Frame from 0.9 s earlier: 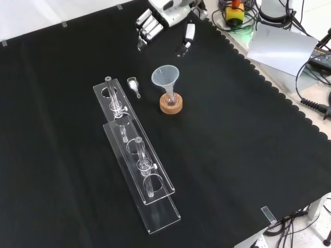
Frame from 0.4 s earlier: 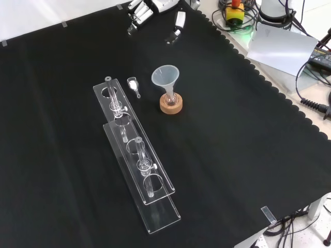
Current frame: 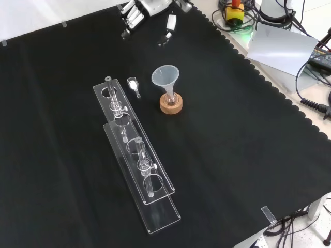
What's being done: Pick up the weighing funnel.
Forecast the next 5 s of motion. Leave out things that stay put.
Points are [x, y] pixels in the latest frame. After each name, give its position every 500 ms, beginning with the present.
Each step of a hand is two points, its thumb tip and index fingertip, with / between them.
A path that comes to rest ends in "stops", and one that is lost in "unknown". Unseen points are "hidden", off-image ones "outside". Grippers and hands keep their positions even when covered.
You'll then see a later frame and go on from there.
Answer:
white five-fingered robot hand: [160, 45]/[124, 38] [151, 51]/[115, 47] [146, 65]/[113, 63] [144, 73]/[114, 72] [145, 77]/[117, 75] [145, 80]/[119, 79] [144, 83]/[120, 81] [144, 84]/[121, 82] [144, 83]/[123, 82] stops

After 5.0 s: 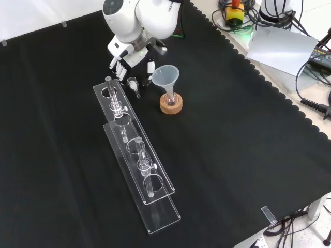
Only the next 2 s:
small glass weighing funnel with white powder: [133, 86] [136, 86] [136, 86] [133, 80] [130, 66]
white five-fingered robot hand: [143, 85]/[123, 84] [144, 85]/[126, 85] [144, 86]/[127, 85] [141, 79]/[123, 78] [139, 66]/[120, 64]

